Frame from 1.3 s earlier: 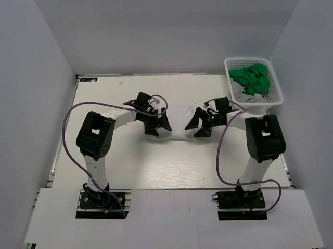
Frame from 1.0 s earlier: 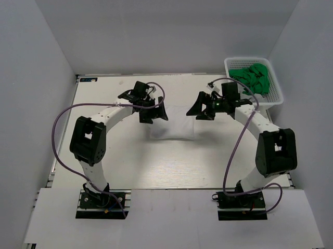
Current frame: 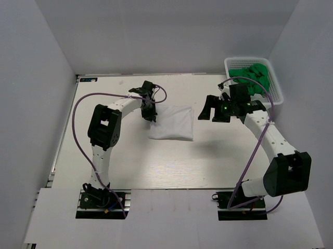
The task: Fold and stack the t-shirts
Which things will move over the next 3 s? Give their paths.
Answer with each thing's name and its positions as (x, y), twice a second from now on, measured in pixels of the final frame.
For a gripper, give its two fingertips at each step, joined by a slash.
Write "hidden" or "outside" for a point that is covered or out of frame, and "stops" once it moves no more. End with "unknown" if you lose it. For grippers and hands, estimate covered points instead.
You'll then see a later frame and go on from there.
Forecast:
folded white t-shirt: (172, 122) (149, 115) (115, 102) (100, 95) (96, 92) stops
robot's left gripper: (154, 121)/(155, 121) (132, 107)/(133, 107) (96, 93)/(97, 93) (81, 90)/(82, 90) (74, 91)/(86, 88) (62, 77)/(77, 69) (108, 128)/(123, 121)
robot's right gripper: (199, 118)/(212, 120) (202, 116)/(216, 119) (203, 99)/(218, 101) (204, 92)/(218, 96) (203, 92)/(216, 96) (205, 95)/(219, 99) (209, 125)/(224, 128)

